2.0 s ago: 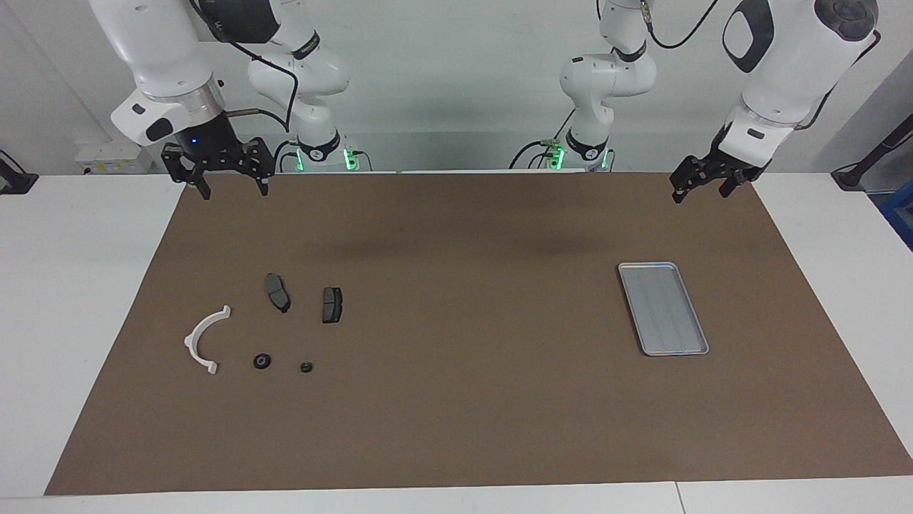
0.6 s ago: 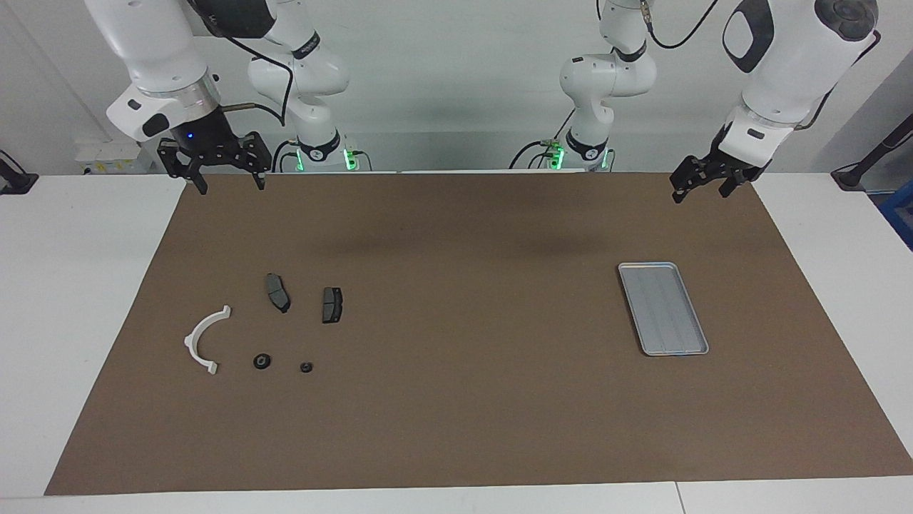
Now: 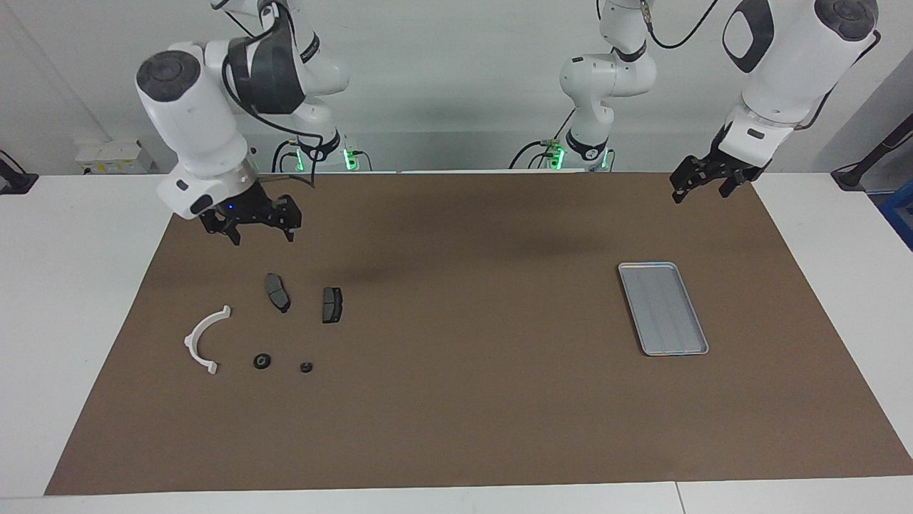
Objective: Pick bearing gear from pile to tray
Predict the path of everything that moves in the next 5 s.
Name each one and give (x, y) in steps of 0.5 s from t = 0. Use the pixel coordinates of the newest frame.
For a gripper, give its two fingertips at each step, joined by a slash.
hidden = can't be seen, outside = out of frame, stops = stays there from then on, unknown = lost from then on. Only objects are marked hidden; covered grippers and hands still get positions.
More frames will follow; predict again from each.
small black bearing gear: (305, 367) (305, 367) (305, 367) (305, 367) (305, 367) (305, 367) (305, 367) (304, 362) (298, 336) (319, 292) (400, 283)
robot's right gripper: (239, 240)/(288, 237) (266, 311)/(311, 310) (273, 358)/(316, 359) (282, 365)/(323, 369) (289, 369)/(327, 373) (293, 369)/(323, 373) (301, 369)/(316, 371) (304, 369)/(314, 371) (289, 333)/(300, 334) (366, 240)/(377, 243) (468, 228)/(478, 233)

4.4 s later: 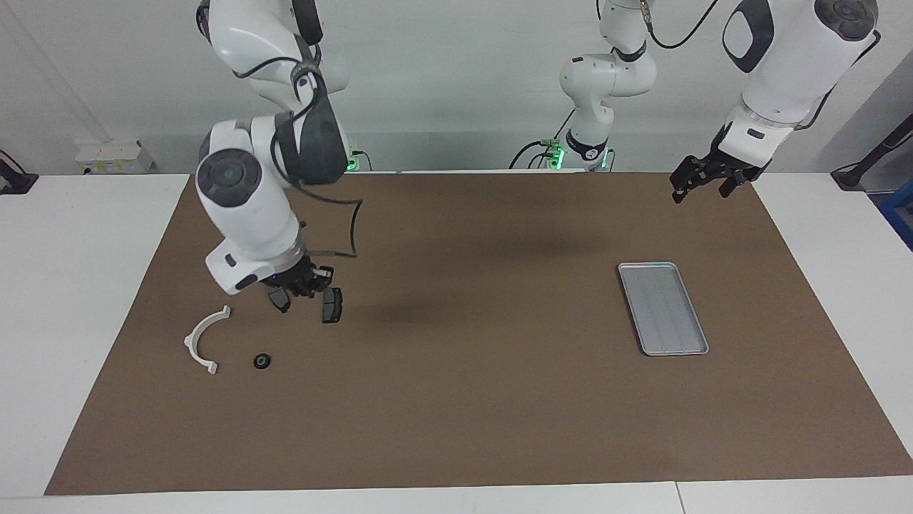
small black bearing gear: (304, 294) (385, 285) (466, 275) (504, 278) (507, 289) stops
robot's left gripper: (679, 200)/(722, 193) (679, 200)/(722, 193) (679, 200)/(722, 193) (679, 200)/(722, 193) (679, 200)/(722, 193) (679, 200)/(722, 193) (680, 202)/(722, 194) (611, 246)/(651, 235) (500, 304)/(533, 288) (491, 305)/(521, 288) (491, 305)/(517, 289)
robot's right gripper: (344, 249)/(356, 251) (456, 225)/(466, 229) (482, 255)/(491, 259) (500, 283)/(508, 287) (501, 288)/(509, 292) (498, 291)/(506, 296) (471, 274)/(503, 294) (363, 274)/(409, 285) (245, 303)/(294, 305) (233, 330)/(276, 334) (239, 350)/(280, 354)

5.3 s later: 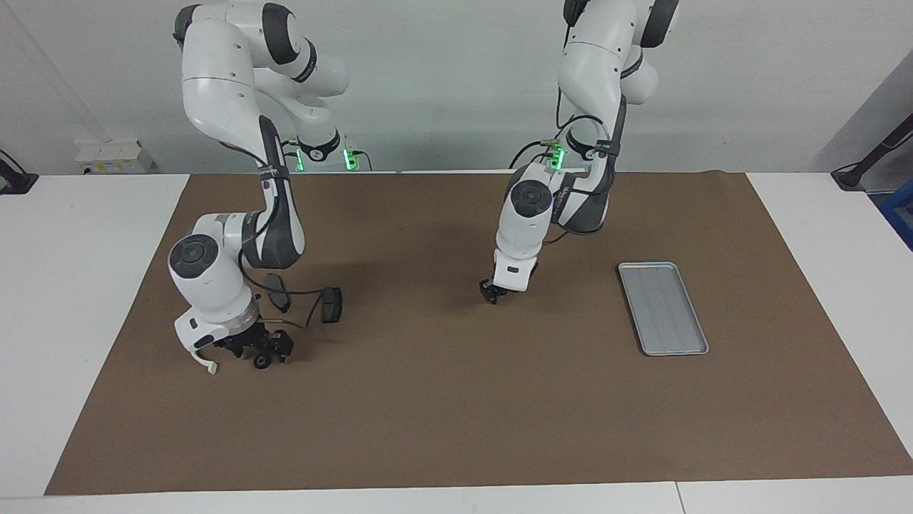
small black bearing gear: (502, 291) (502, 291) (522, 288) (603, 284) (666, 283) (657, 282) stops
larger black bearing gear: (262, 361) (262, 361) (262, 361) (262, 359) (256, 343) (285, 292) (410, 244) (471, 259) (502, 293) stops
robot's left gripper: (494, 303)/(514, 292) (500, 298)/(507, 294) (546, 291)/(554, 287) (647, 287)/(656, 286) (667, 286)/(675, 285) (656, 284)/(664, 283) (650, 284)/(659, 283) (642, 283)/(670, 279) (641, 289)/(674, 282) (632, 291)/(665, 282) (612, 294)/(644, 283)
robot's right gripper: (241, 354)/(281, 359) (242, 359)/(279, 364) (252, 363)/(269, 366) (253, 364)/(268, 365) (244, 342)/(261, 343) (286, 276)/(304, 278) (413, 230)/(429, 236) (480, 257)/(493, 263) (493, 290)/(505, 297) (493, 295)/(506, 302) (467, 297)/(499, 317)

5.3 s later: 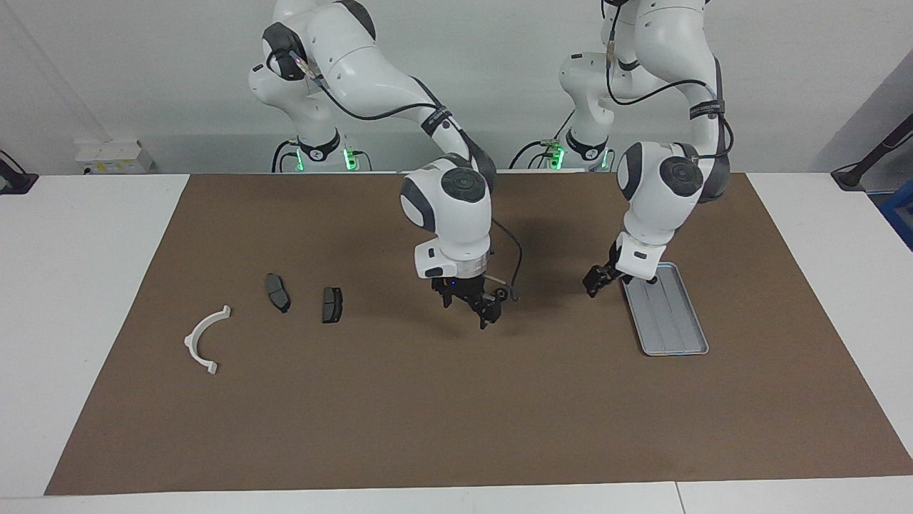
larger black bearing gear: (501, 296) (501, 296) (501, 296) (501, 296) (501, 296) (521, 297) (655, 306) (659, 311) stops
robot's left gripper: (584, 296)/(616, 283) (508, 303)/(538, 286) (488, 304)/(513, 290) (491, 303)/(509, 292) (498, 301)/(509, 294) (575, 308)/(587, 302) (659, 310)/(671, 305) stops
robot's right gripper: (441, 308)/(475, 327) (364, 320)/(404, 333) (272, 314)/(320, 313) (239, 252)/(290, 249) (221, 206)/(274, 205) (208, 197)/(260, 196) (211, 183)/(263, 182) stops

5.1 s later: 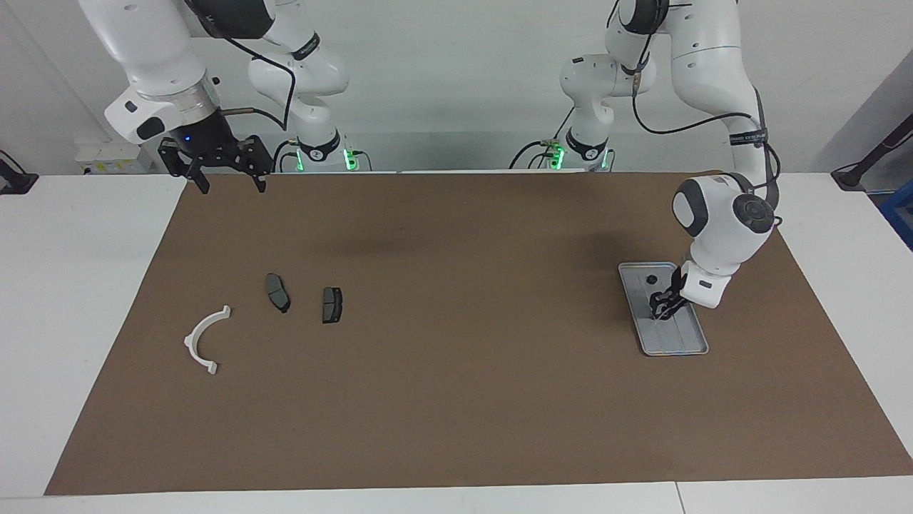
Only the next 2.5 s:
robot's left gripper: (658, 316)/(674, 311) (663, 297)/(697, 287) (684, 229)/(722, 220) (684, 226)/(723, 216) (699, 215)/(739, 204) (697, 214)/(737, 204)

